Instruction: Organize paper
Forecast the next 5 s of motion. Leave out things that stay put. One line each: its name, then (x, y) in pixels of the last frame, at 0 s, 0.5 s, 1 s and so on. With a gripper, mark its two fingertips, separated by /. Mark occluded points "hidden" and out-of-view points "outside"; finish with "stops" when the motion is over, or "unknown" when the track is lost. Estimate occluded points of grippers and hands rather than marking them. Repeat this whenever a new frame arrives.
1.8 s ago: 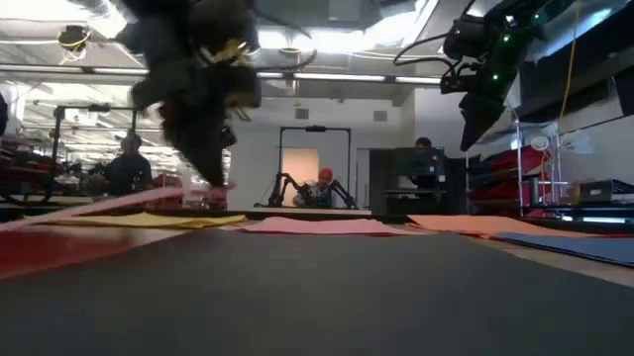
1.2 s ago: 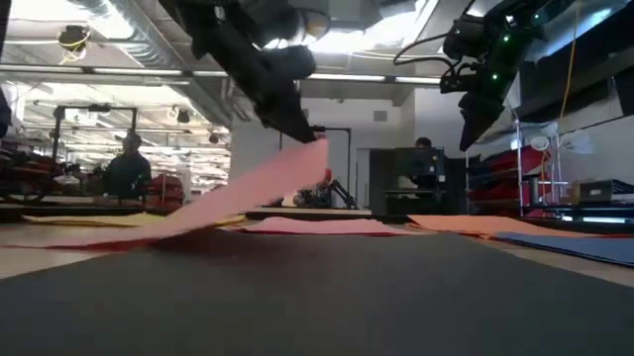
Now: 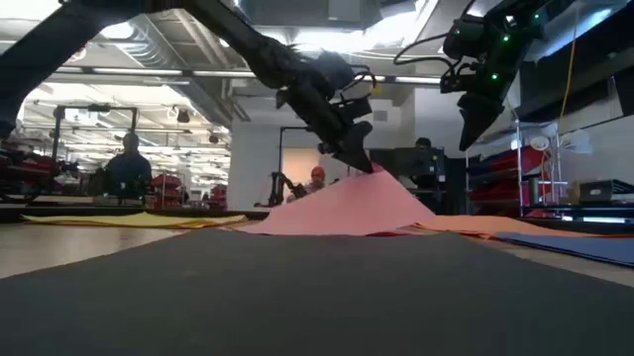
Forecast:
pink paper sheet: (347, 208) (338, 208) (331, 209) (318, 221) (313, 225) stops
left gripper: (369, 173)/(372, 171) (361, 174)/(365, 172) (359, 175)/(363, 173) (359, 164)/(363, 161) (339, 158)/(343, 156) (320, 174)/(324, 172) (310, 191)/(314, 189) (299, 200)/(304, 198) (272, 205)/(277, 204) (222, 205)/(227, 204) (205, 223)/(210, 222)
right gripper: (461, 150)/(465, 151) (461, 150)/(465, 151) (461, 150)/(465, 151) (462, 150)/(466, 151) (466, 153)/(470, 154) (483, 189)/(488, 190) (498, 217)/(503, 218) (505, 226)/(511, 227) (494, 223)/(500, 224) (455, 201)/(460, 202) (434, 231)/(439, 232)

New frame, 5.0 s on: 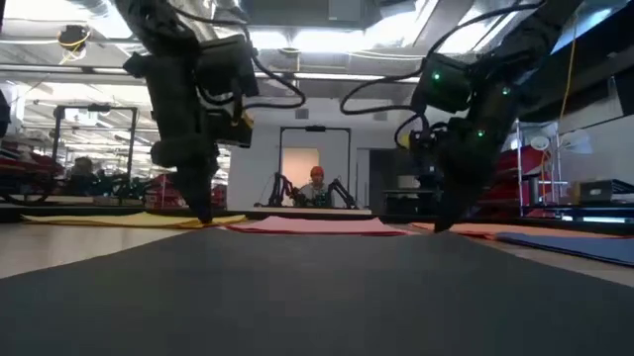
left gripper: (205, 223)/(210, 222) (216, 226)/(221, 225) (225, 228)/(230, 227) (227, 228)/(232, 227) (222, 191)/(229, 188) (220, 208)/(228, 205) (226, 211)/(234, 208) (226, 212)/(234, 209) (225, 210)/(233, 207) (226, 213)/(233, 210) (231, 229)/(236, 226)
right gripper: (434, 231)/(439, 232) (421, 233)/(427, 234) (409, 230)/(417, 232) (413, 230)/(420, 232) (422, 218)/(430, 220) (403, 213)/(410, 216) (395, 222)/(401, 225) (395, 222)/(401, 225) (397, 228)/(406, 230) (398, 233)/(409, 234) (393, 234)/(404, 235)

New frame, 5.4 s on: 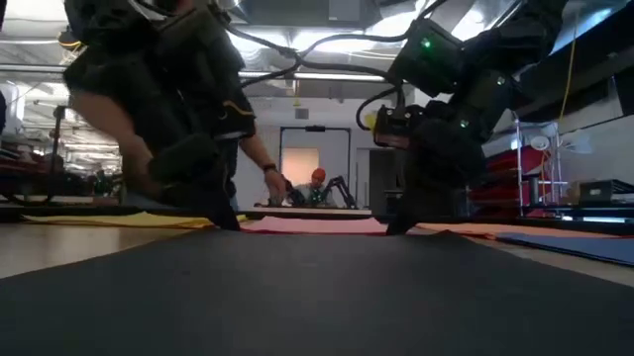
left gripper: (237, 231)/(239, 227) (241, 231)/(244, 228) (241, 231)/(245, 229) (242, 231)/(246, 229) (243, 231)/(247, 229) (243, 231)/(247, 229) (242, 225)/(246, 222) (238, 192)/(245, 188) (238, 167)/(245, 163) (225, 165)/(231, 161) (221, 171)/(227, 167)
right gripper: (386, 234)/(396, 235) (381, 234)/(388, 235) (380, 234)/(388, 235) (379, 234)/(387, 235) (379, 234)/(387, 235) (380, 234)/(388, 235) (382, 227)/(389, 228) (392, 201)/(400, 203) (428, 209)/(437, 211) (481, 200)/(490, 202) (495, 208)/(504, 211)

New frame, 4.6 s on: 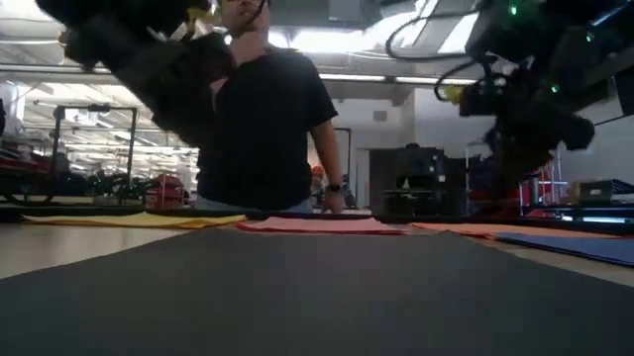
left gripper: (222, 164)/(228, 160) (221, 173)/(227, 169) (220, 181)/(226, 178) (219, 186)/(225, 183) (219, 186)/(225, 183) (219, 186)/(225, 183) (219, 187)/(224, 184) (217, 189)/(223, 186) stops
right gripper: (491, 199)/(500, 201) (496, 211)/(505, 213) (500, 223)/(510, 226) (505, 231)/(516, 234) (512, 232)/(522, 235) (516, 232)/(526, 235) (517, 233)/(526, 236) (516, 233)/(526, 236) (507, 232)/(517, 235) stops

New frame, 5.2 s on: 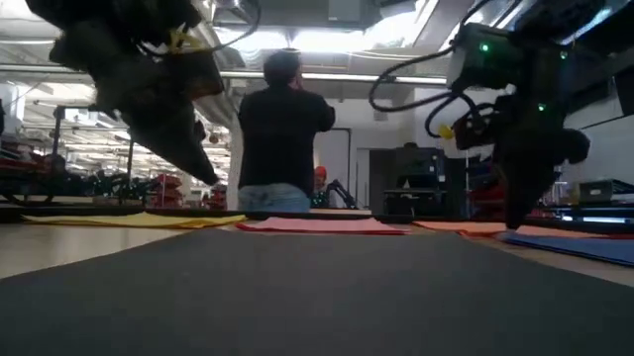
left gripper: (211, 185)/(218, 181) (197, 152)/(206, 146) (260, 245)/(269, 239) (267, 247)/(275, 241) (271, 246)/(279, 242) (264, 241)/(271, 238) (250, 235)/(256, 232) (236, 228)/(241, 226) stops
right gripper: (506, 228)/(514, 230) (477, 171)/(484, 173) (496, 151)/(502, 153) (498, 151)/(504, 153) (498, 151)/(504, 153) (482, 167)/(489, 169) (455, 192)/(462, 194) (428, 218)/(436, 219) (412, 229)/(420, 229) (424, 222)/(432, 223) (406, 228)/(414, 229)

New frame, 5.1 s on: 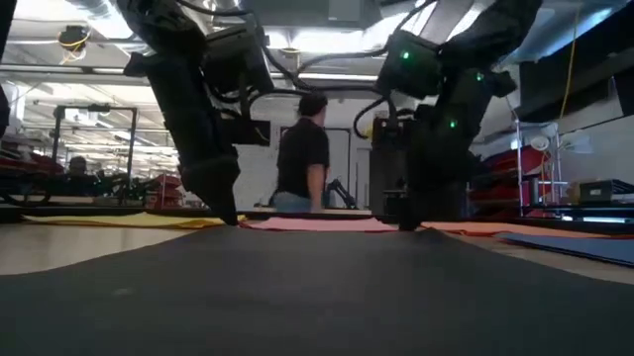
left gripper: (232, 225)/(237, 223) (232, 225)/(237, 223) (232, 225)/(237, 223) (232, 206)/(238, 204) (234, 155)/(240, 151) (229, 116)/(235, 112) (207, 168)/(213, 164) (223, 204)/(228, 202) (228, 225)/(233, 223) (221, 224)/(226, 223) (220, 224)/(225, 223)
right gripper: (400, 229)/(409, 231) (391, 230)/(400, 231) (386, 230)/(394, 231) (393, 224)/(401, 226) (414, 206)/(421, 208) (431, 178)/(437, 181) (430, 178)/(436, 180) (431, 180)/(437, 183) (433, 182)/(439, 185) stops

